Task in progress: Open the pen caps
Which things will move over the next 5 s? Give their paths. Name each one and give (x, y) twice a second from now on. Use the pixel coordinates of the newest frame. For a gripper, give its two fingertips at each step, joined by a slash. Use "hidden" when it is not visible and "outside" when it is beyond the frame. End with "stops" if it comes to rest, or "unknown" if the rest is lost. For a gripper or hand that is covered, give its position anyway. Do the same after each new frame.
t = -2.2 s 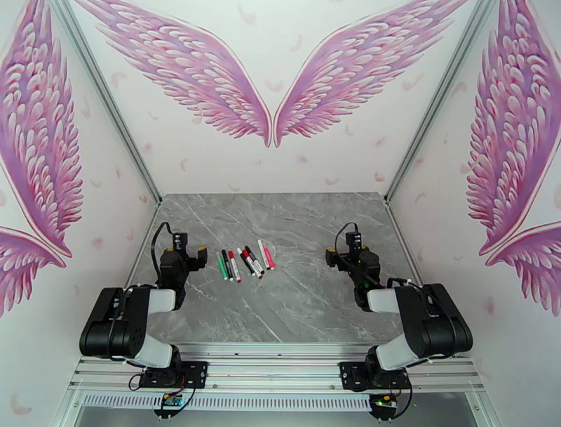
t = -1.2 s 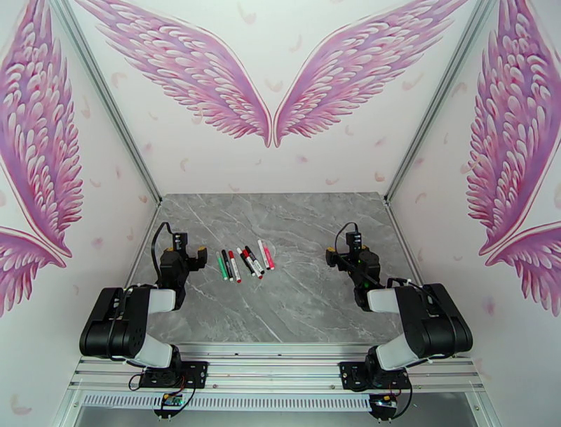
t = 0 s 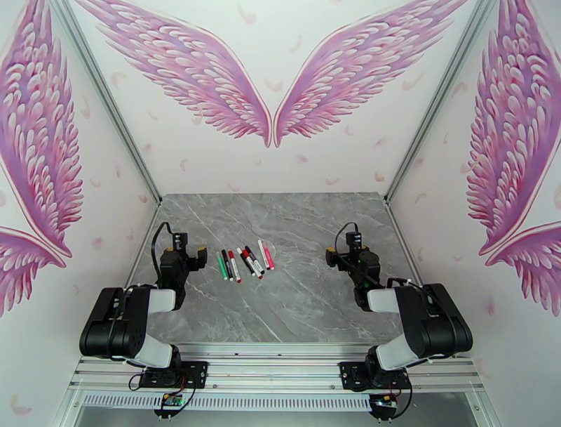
left gripper: (168, 248)/(203, 247) (168, 247)/(203, 246) (171, 240)/(207, 239) (180, 238)/(219, 235) (188, 252)/(224, 250) (194, 263)/(225, 262) (200, 267)/(226, 266) (206, 268)/(226, 267) (209, 268)/(225, 267) stops
right gripper: (330, 249)/(365, 247) (330, 248)/(366, 246) (333, 241)/(371, 242) (336, 235)/(375, 239) (324, 247)/(358, 257) (305, 266)/(326, 277) (295, 274)/(309, 285) (293, 275)/(306, 285) (291, 275)/(303, 285) stops

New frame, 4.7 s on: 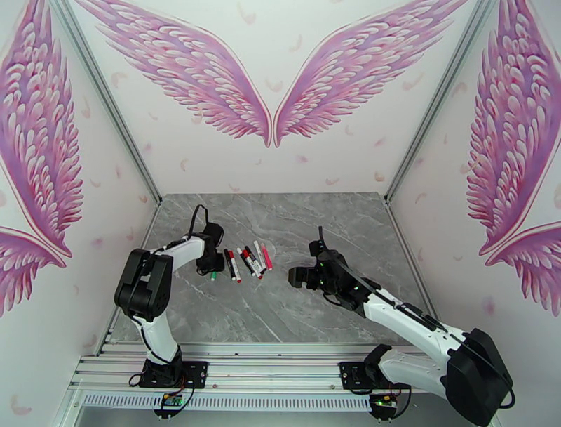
green marker pen: (215, 266) (215, 265) (216, 265) (216, 262) (247, 265) (279, 272) (287, 275) stops
clear pen cap: hidden hidden hidden hidden (260, 251) (285, 258) (293, 261) stops
left gripper: (209, 267)/(223, 266) (211, 266)/(221, 266) (213, 265)/(219, 265) (213, 263)/(219, 263) (243, 268)/(249, 269) (273, 274)/(280, 275) (283, 278)/(289, 278) stops
right gripper: (289, 276)/(301, 285) (289, 276)/(301, 285) (289, 276)/(301, 285) (287, 274)/(297, 283) (288, 260)/(295, 270) (292, 250)/(296, 261) (290, 250)/(295, 261) (289, 250)/(294, 261) (288, 251)/(293, 262) stops

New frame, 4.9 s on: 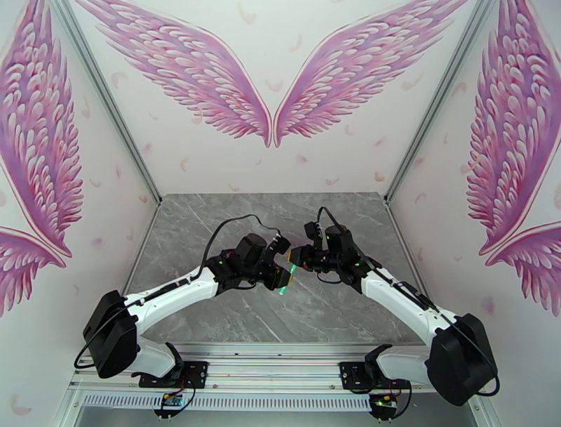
green marker pen: (288, 277) (288, 275) (285, 273) (286, 274) (288, 282) (286, 283) (277, 283) (267, 288) (258, 293) (258, 296) (260, 297)
left gripper: (286, 279)/(291, 279) (284, 277)/(290, 277) (285, 277)/(291, 277) (287, 278)/(292, 278) (288, 286)/(293, 286) (285, 288)/(291, 288) (277, 288)/(283, 288) (267, 291)/(273, 291) (259, 296)/(265, 296) (259, 299)/(265, 300) (261, 300)/(267, 300)
right gripper: (288, 255)/(291, 260) (288, 254)/(290, 259) (286, 252)/(289, 256) (286, 252)/(289, 256) (293, 246)/(296, 251) (298, 244)/(301, 248) (302, 256)/(305, 260) (308, 275)/(311, 279) (311, 293)/(315, 297) (310, 301)/(315, 302) (309, 304)/(315, 305)

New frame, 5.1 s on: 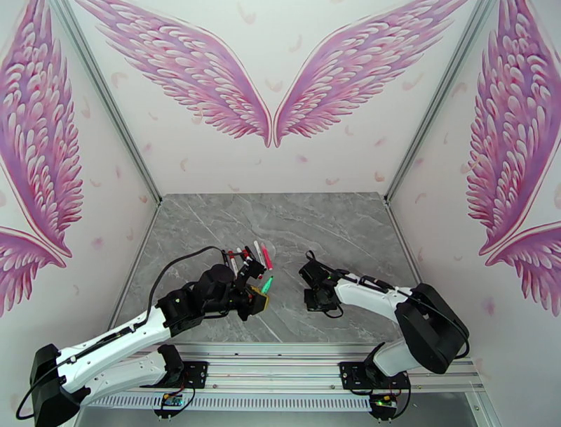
green marker pen: (260, 297) (261, 297) (261, 296) (259, 294) hidden hidden (228, 308) stops
left gripper: (261, 300)/(267, 300) (262, 300)/(268, 300) (262, 299)/(267, 299) (255, 300)/(260, 301) (242, 306)/(248, 307) (231, 312)/(237, 313) (225, 313)/(231, 314) (223, 313)/(229, 314) (220, 312)/(233, 314) (219, 299)/(235, 300) (215, 283)/(231, 284)
right gripper: (309, 305)/(315, 305) (308, 305)/(317, 305) (306, 301)/(317, 303) (301, 297)/(310, 301) (291, 298)/(298, 305) (283, 299)/(289, 308) (285, 299)/(291, 309) (288, 299)/(293, 309) stops

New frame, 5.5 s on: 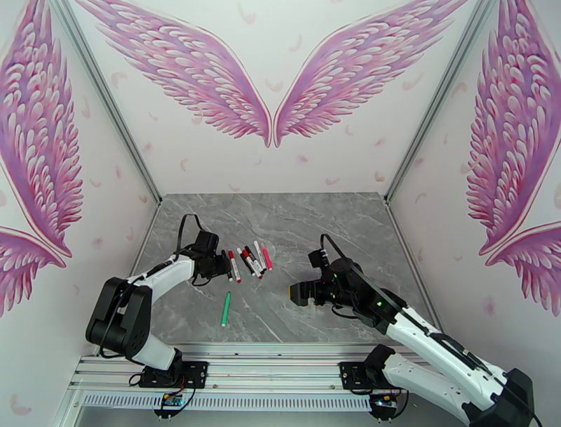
black marker pen: (227, 265) (227, 265) (224, 268) (221, 270) (229, 276) (247, 284) (263, 291) (274, 294) (284, 296) (291, 298) (291, 298)
left gripper: (211, 267)/(226, 267) (216, 266)/(230, 266) (216, 268)/(228, 267) (216, 270)/(224, 270) (227, 277)/(233, 276) (243, 286)/(250, 286) (259, 295)/(265, 294) (270, 297)/(276, 296) (281, 299)/(287, 298) (288, 300)/(294, 300) (288, 300)/(294, 300)
right gripper: (288, 291)/(294, 301) (288, 291)/(293, 301) (288, 291)/(294, 302) (290, 292)/(295, 302) (290, 288)/(295, 298) (291, 281)/(295, 292) (291, 276)/(295, 286) stops

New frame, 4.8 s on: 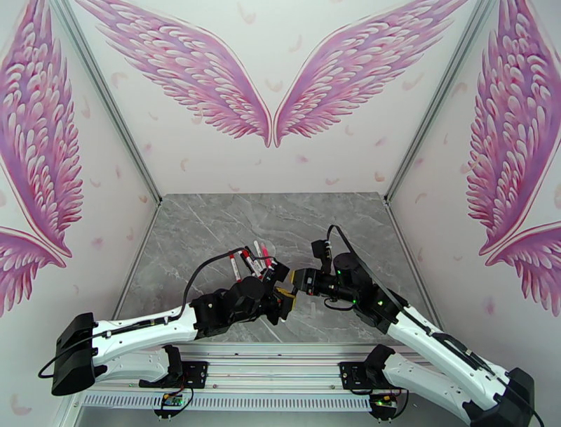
left gripper: (288, 300)/(294, 300) (288, 300)/(294, 300) (289, 300)/(295, 299) (290, 300)/(296, 299) (291, 299)/(297, 298) (292, 298)/(298, 297) (292, 297)/(299, 296) (293, 297)/(300, 295) stops

